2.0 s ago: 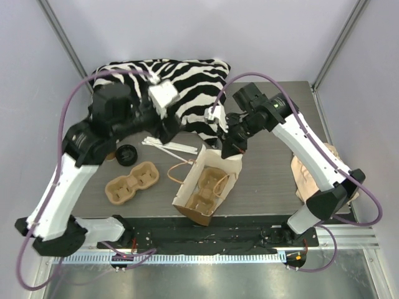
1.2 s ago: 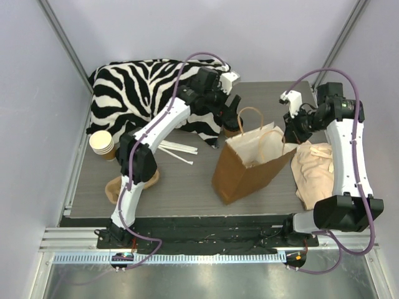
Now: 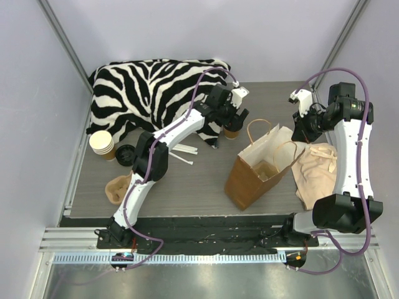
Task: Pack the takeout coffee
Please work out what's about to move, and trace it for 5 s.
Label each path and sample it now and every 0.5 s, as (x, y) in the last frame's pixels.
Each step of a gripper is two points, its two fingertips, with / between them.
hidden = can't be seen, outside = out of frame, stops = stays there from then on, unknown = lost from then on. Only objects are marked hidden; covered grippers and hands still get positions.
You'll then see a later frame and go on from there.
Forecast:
brown paper bag: (262, 166) (262, 166) (261, 166) (261, 166) (260, 165) (256, 164) (244, 169) (238, 173) stops
coffee cup with black lid: (232, 126) (232, 126) (232, 127) (231, 128) (230, 126) (215, 137) (192, 162) (180, 181) stops
brown pulp cup carrier: (257, 178) (257, 178) (256, 178) (256, 178) (256, 176) (251, 176) (238, 179) (231, 183) stops
robot's left gripper: (229, 115)/(242, 127) (231, 115)/(244, 128) (230, 115)/(243, 129) (230, 117)/(241, 131) (229, 113)/(240, 127) (210, 112)/(222, 128) (182, 144)/(191, 162) (179, 167)/(184, 187) (180, 168)/(183, 189) (177, 168)/(181, 190) (177, 160)/(182, 181)
robot's right gripper: (294, 138)/(294, 138) (294, 138)/(294, 138) (294, 138)/(294, 138) (293, 138)/(293, 138) (293, 137)/(293, 137) (278, 135)/(278, 135) (255, 133)/(255, 133) (245, 137)/(245, 137) stops

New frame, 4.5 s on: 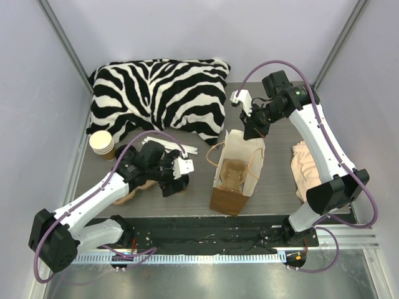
brown paper bag: (238, 173) (238, 173) (237, 173) (236, 173) (236, 173) (236, 173) (236, 173) (236, 173) (233, 173) (230, 174) (230, 175)
coffee cup with black lid: (179, 182) (179, 182) (179, 182) (179, 182) (179, 182) (179, 182) (176, 178) (172, 173) (170, 142) (180, 124) (213, 145)
robot's left gripper: (177, 168)/(181, 190) (177, 160)/(182, 181) (173, 163)/(180, 184) (174, 165)/(180, 186) (175, 166)/(181, 186) (175, 168)/(181, 187) (176, 172)/(180, 187) (165, 161)/(173, 175) (158, 136)/(170, 150) (166, 111)/(177, 131) (204, 131)/(207, 156)
robot's right gripper: (245, 138)/(245, 138) (244, 138)/(244, 138) (245, 138)/(245, 138) (245, 138)/(245, 138) (245, 138)/(245, 138) (245, 138)/(245, 138) (245, 138)/(245, 138) (243, 137)/(243, 137) (236, 141)/(236, 141) stops

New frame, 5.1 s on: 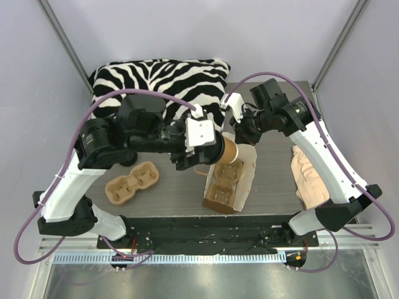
brown paper bag: (230, 175) (228, 176) (220, 183) (215, 185) (216, 185) (217, 186) (215, 186) (213, 187) (197, 179) stops
coffee cup with black lid: (221, 149) hidden hidden hidden hidden hidden hidden hidden (208, 177) (206, 179) (203, 182)
brown pulp cup carrier: (224, 183) (223, 185) (218, 192) (215, 196) (214, 196) (214, 196) (213, 195) (210, 193) (197, 183) stops
robot's left gripper: (209, 135)/(211, 161) (215, 148)/(215, 172) (223, 159)/(221, 180) (220, 170)/(217, 190) (220, 178)/(215, 198) (220, 181)/(213, 201) (213, 182)/(207, 201) (203, 165)/(203, 186) (197, 159)/(199, 180) (198, 167)/(201, 186) (195, 171)/(198, 190)
robot's right gripper: (237, 141)/(237, 141) (236, 141)/(236, 141) (234, 148)/(234, 148) (235, 166)/(242, 154) (230, 148)/(237, 128) (217, 159)/(214, 135) (208, 151)/(208, 151) (214, 153)/(214, 153) (221, 159)/(221, 159) (218, 159)/(218, 159) (208, 164)/(216, 150)

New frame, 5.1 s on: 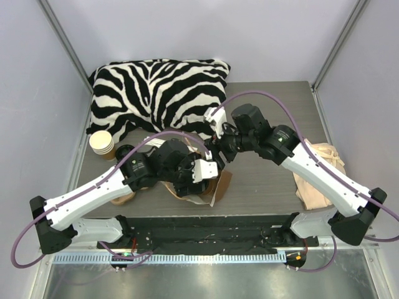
brown paper bag: (196, 178) (194, 182) (192, 193) (190, 198) (190, 200) (191, 201) (192, 197) (193, 193) (193, 190) (189, 189) (188, 188)
brown pulp cup carrier: (197, 182) (196, 185) hidden hidden (186, 192) (186, 192) (188, 190) hidden hidden hidden hidden
robot's left gripper: (196, 171)/(198, 190) (192, 171)/(195, 190) (193, 178)/(195, 198) (194, 186)/(193, 205) (198, 188)/(195, 206) (202, 188)/(198, 206) (203, 186)/(198, 204) (209, 186)/(203, 203) (215, 185)/(208, 202) (211, 184)/(205, 201) (207, 186)/(202, 203)
robot's right gripper: (205, 162)/(214, 149) (206, 158)/(206, 158) (205, 177)/(205, 177) (206, 184)/(206, 184) (205, 184)/(205, 184) (205, 185)/(205, 185) (204, 181)/(204, 181) (205, 177)/(205, 177) (206, 174)/(206, 174) (204, 173)/(204, 173) (203, 172)/(203, 172)

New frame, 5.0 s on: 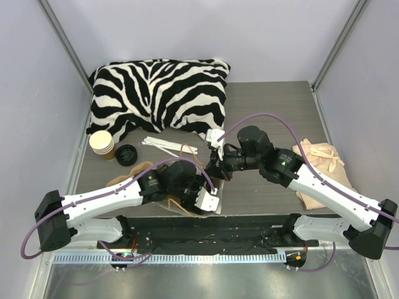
brown paper bag: (188, 188) (187, 189) (186, 190) (187, 190) (189, 190) (191, 189) (196, 187) (200, 183) (207, 179) (215, 175) (216, 174)
coffee cup with black lid: hidden hidden hidden hidden (202, 200) (204, 198) (206, 196) (212, 193) (219, 192) (225, 191) (226, 191)
brown pulp cup carrier: hidden hidden hidden hidden (189, 194) (191, 193) (196, 191) (201, 189) (207, 187) (213, 185) (214, 185)
robot's left gripper: (207, 185)/(202, 203) (207, 185)/(200, 208) (206, 187)/(198, 211) (206, 184)/(199, 209) (206, 176)/(201, 203) (203, 167)/(202, 195) (201, 150)/(204, 179) (196, 139)/(203, 166) (173, 110)/(189, 124) (157, 124)/(174, 133) (164, 146)/(168, 160)
robot's right gripper: (203, 172)/(203, 172) (203, 171)/(203, 171) (203, 171)/(203, 171) (205, 171)/(205, 171) (207, 171)/(207, 171) (209, 170)/(209, 170) (215, 170)/(215, 170) (221, 166)/(221, 166) (233, 164)/(233, 164) (238, 161)/(238, 160) (232, 166)/(243, 153)

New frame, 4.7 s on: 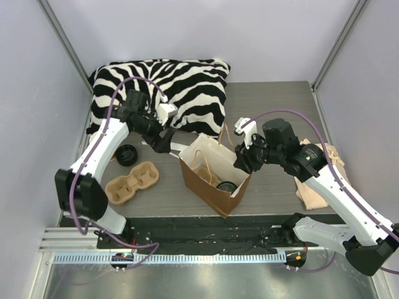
white wrapped straw: (171, 153) (171, 153) (171, 153) (171, 153) (166, 144) (161, 135) (162, 102) (177, 73) (198, 87) (198, 92) (203, 95)
robot's left gripper: (160, 138)/(170, 151) (171, 144)/(171, 158) (176, 148)/(174, 158) (181, 157)/(179, 162) (181, 159)/(181, 159) (178, 137)/(178, 137) (172, 94)/(172, 95) (176, 51)/(176, 51) (199, 69)/(199, 69) (199, 74)/(199, 74) (204, 79)/(204, 80)
robot's right gripper: (235, 164)/(240, 157) (230, 161)/(244, 143) (233, 137)/(250, 117) (239, 131)/(258, 113) (239, 134)/(258, 115) (239, 135)/(257, 117) (238, 118)/(256, 102) (222, 63)/(233, 48) (196, 70)/(203, 56) (205, 65)/(214, 54) (198, 70)/(205, 60)

